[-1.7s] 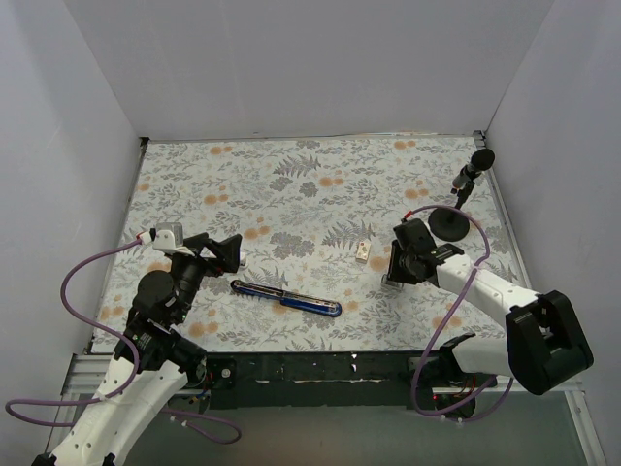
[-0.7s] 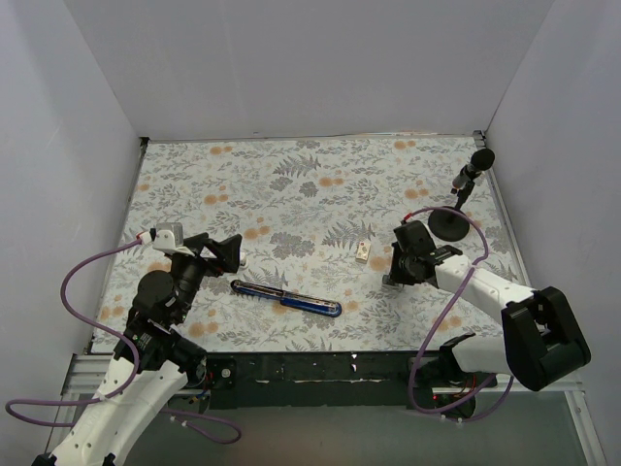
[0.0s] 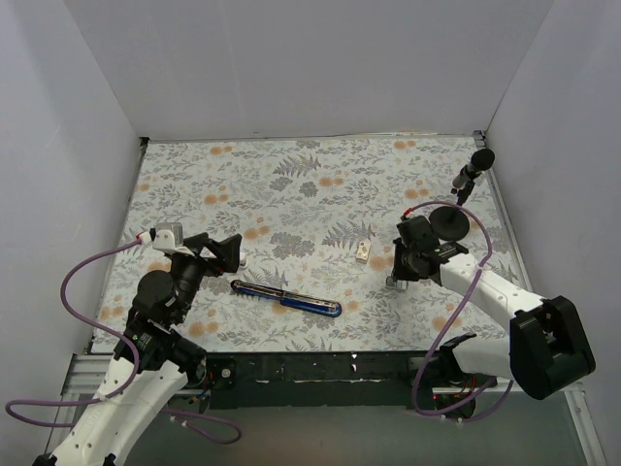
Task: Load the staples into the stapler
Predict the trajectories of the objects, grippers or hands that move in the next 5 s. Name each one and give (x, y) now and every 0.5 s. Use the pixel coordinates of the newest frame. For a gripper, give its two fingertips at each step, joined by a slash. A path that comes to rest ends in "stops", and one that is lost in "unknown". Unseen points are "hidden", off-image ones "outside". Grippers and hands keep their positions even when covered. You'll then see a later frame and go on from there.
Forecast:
robot's right gripper: (394, 275)/(397, 275) (369, 283)/(371, 283) (354, 302)/(356, 300) (354, 304)/(362, 296) (354, 303)/(362, 297) (355, 306)/(361, 301) (355, 304)/(360, 301) (356, 304)/(359, 301) (357, 304)/(360, 302) (351, 293)/(353, 291) (324, 288)/(325, 286)

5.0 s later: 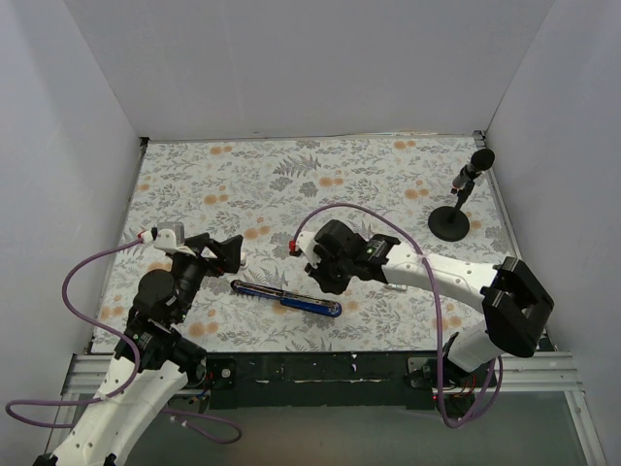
robot's left gripper: (209, 233)/(241, 234) (210, 233)/(242, 234) (210, 233)/(242, 234) (210, 233)/(242, 234) (210, 233)/(242, 234) (210, 233)/(243, 234) (210, 233)/(242, 234) (210, 233)/(242, 234) (211, 233)/(243, 234) (226, 248)/(258, 245) (215, 269)/(245, 254)
robot's right gripper: (323, 289)/(324, 286) (310, 296)/(311, 294) (312, 299)/(312, 296) (312, 299)/(313, 296) (312, 296)/(313, 293) (319, 302)/(320, 299) (320, 302)/(320, 299) (319, 304)/(320, 298) (318, 306)/(323, 288) (331, 323)/(337, 299) (327, 308)/(333, 291)

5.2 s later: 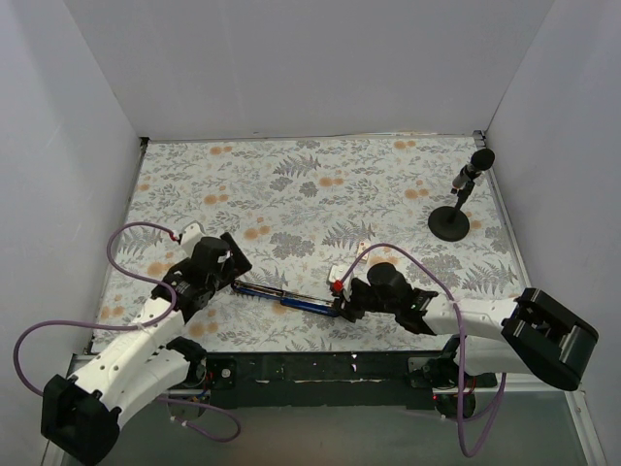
blue stapler: (286, 298) (286, 298) (286, 298) (285, 299) (285, 297) (289, 295) (295, 296) (287, 294) (296, 297) (304, 299) (304, 299)
robot's left gripper: (216, 277)/(245, 258) (223, 283)/(250, 261) (224, 293)/(243, 272) (228, 296)/(240, 281) (230, 294)/(238, 285) (249, 276)/(254, 269) (281, 270)/(293, 259) (218, 259)/(242, 232) (247, 259)/(269, 241) (277, 263)/(293, 249) (270, 264)/(291, 248)

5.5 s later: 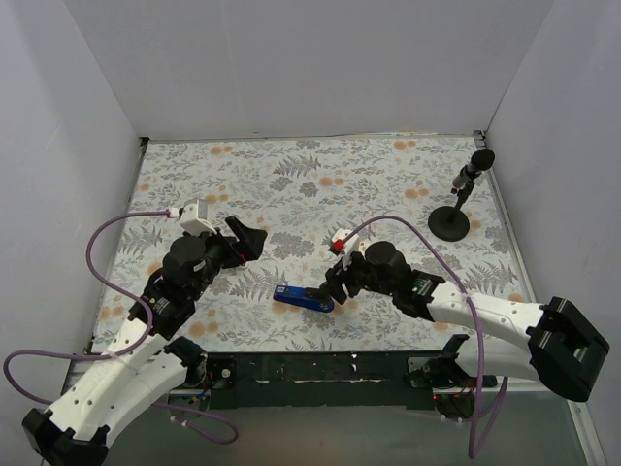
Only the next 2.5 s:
robot's left gripper: (236, 238)/(266, 231) (228, 240)/(261, 236) (225, 239)/(258, 234) (225, 239)/(257, 234) (221, 238)/(254, 232) (207, 235)/(241, 230)
robot's right gripper: (320, 286)/(332, 268) (322, 292)/(335, 280) (321, 295)/(337, 287) (318, 295)/(333, 289) (315, 283)/(333, 270) (349, 264)/(377, 252)

